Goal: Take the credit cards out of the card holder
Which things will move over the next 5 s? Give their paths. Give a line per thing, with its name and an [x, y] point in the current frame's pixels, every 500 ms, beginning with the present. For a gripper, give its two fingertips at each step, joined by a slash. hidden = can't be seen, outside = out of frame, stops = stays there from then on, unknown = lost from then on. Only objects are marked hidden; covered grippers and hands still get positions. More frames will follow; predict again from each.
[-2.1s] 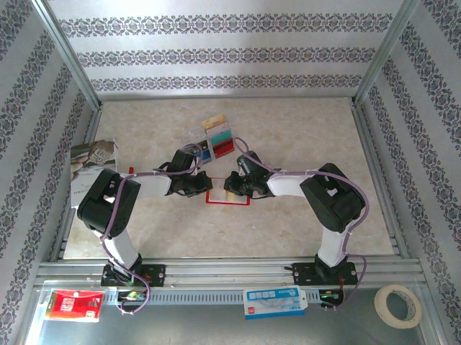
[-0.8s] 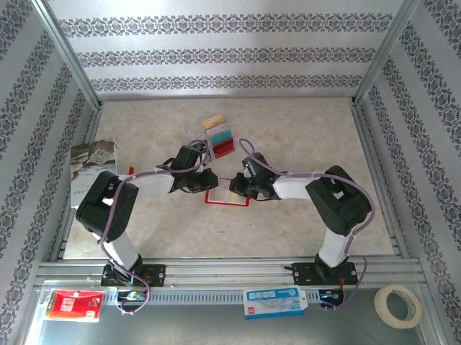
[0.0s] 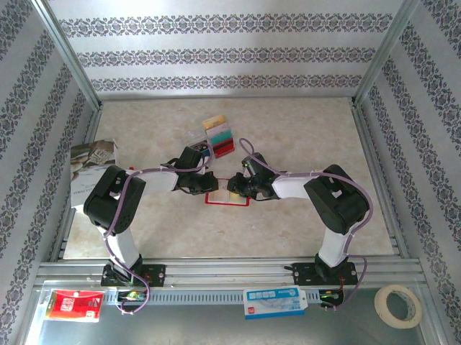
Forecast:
white patterned card: [222, 190] [222, 190] [223, 190] [233, 186] [230, 162] [232, 148] [232, 146] [229, 146] [223, 133] [218, 122] [215, 124]
robot's left gripper: [217, 188]/[219, 188] [217, 188]/[221, 187] [217, 188]/[222, 186] [213, 180]/[222, 177] [212, 162]/[220, 156] [221, 157]/[225, 150] [225, 153]/[226, 150] [226, 152]/[226, 152] [214, 138]/[214, 138] [208, 124]/[208, 124] [214, 123]/[214, 123]
robot's right gripper: [228, 188]/[231, 190] [225, 189]/[228, 190] [228, 188]/[228, 189] [238, 183]/[239, 183] [237, 159]/[237, 159] [239, 148]/[239, 148] [240, 144]/[240, 144] [239, 146]/[241, 149] [242, 158]/[249, 166] [244, 159]/[256, 171] [250, 155]/[263, 168]

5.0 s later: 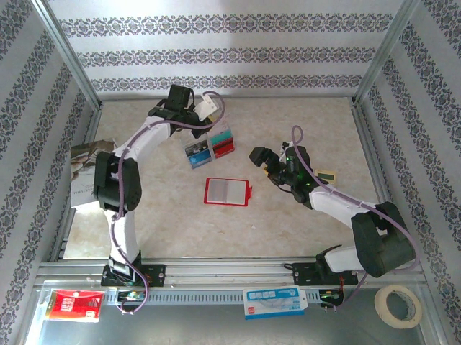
robot's left gripper: [214, 123]/[214, 123] [212, 126]/[212, 126] [212, 130]/[212, 130] [210, 126]/[212, 129] [207, 110]/[212, 117] [172, 131]/[194, 132] [159, 145]/[182, 142] [159, 145]/[181, 141] [157, 144]/[179, 139] [158, 144]/[180, 139] [175, 167]/[190, 158]
robot's right gripper: [250, 155]/[263, 168] [251, 154]/[263, 167] [250, 154]/[262, 167] [249, 155]/[261, 168] [247, 155]/[259, 167] [221, 166]/[239, 171] [208, 187]/[229, 185] [208, 191]/[227, 187] [212, 195]/[229, 190] [214, 195]/[229, 191] [218, 194]/[228, 191]

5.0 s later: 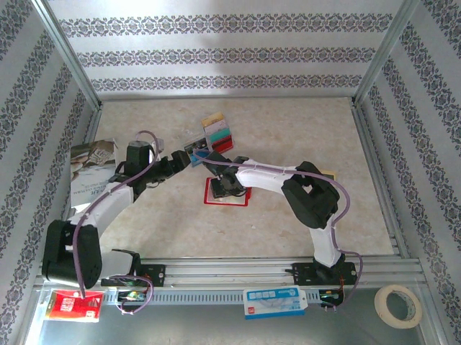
robot's left gripper: [175, 168]/[190, 158] [197, 188]/[205, 180] [206, 199]/[210, 194] [209, 198]/[212, 195] [211, 196]/[213, 194] [214, 195]/[217, 193] [228, 193]/[234, 189] [232, 191]/[239, 187] [222, 180]/[228, 176] [207, 181]/[210, 179] [211, 184]/[213, 183]
robot's right gripper: [218, 193]/[228, 191] [221, 193]/[228, 191] [221, 193]/[227, 191] [221, 193]/[227, 192] [221, 193]/[227, 191] [223, 181]/[232, 180] [238, 175]/[247, 176] [242, 174]/[250, 176] [240, 173]/[247, 175] [229, 182]/[233, 184] [226, 187]/[229, 188]

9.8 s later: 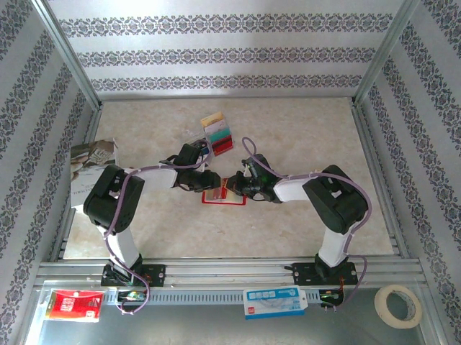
red credit card: [220, 189] [230, 175] [233, 159] [232, 143] [233, 142] [229, 142] [230, 126] [226, 133] [223, 138] stops
robot's left gripper: [215, 187]/[221, 185] [211, 171]/[222, 169] [214, 157]/[222, 149] [225, 151]/[228, 146] [228, 148]/[229, 146] [225, 145]/[225, 145] [227, 128]/[227, 128] [222, 132]/[222, 132] [221, 135]/[221, 135] [221, 140]/[221, 140] [221, 140]/[221, 140]
robot's right gripper: [225, 186]/[226, 187] [236, 171]/[236, 172] [241, 152]/[241, 152] [238, 142]/[238, 143] [239, 142]/[239, 142] [245, 145]/[250, 152] [266, 150]/[279, 164] [272, 156]/[286, 170] [272, 157]/[286, 171] [271, 158]/[285, 172] [268, 160]/[283, 173]

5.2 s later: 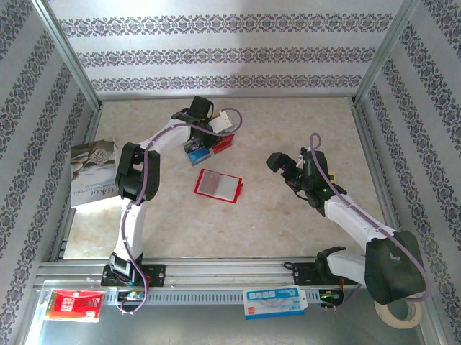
red card holder: [218, 186] [218, 186] [218, 186] [222, 187] [225, 188] [229, 188] [235, 190] stops
robot's left gripper: [222, 138]/[222, 139] [219, 135]/[221, 138] [207, 124]/[216, 132] [154, 143]/[179, 147] [144, 154]/[168, 149] [146, 149]/[170, 143] [154, 149]/[177, 145] [162, 150]/[183, 145] [170, 153]/[188, 148] [191, 166]/[202, 161] [216, 186]/[219, 184]
robot's right gripper: [268, 160]/[283, 173] [268, 160]/[283, 173] [254, 164]/[271, 175] [213, 176]/[231, 179] [200, 183]/[217, 185] [213, 192]/[229, 189] [216, 187]/[234, 184] [222, 192]/[240, 189] [227, 193]/[242, 191] [232, 191]/[243, 190] [232, 190]/[242, 190]

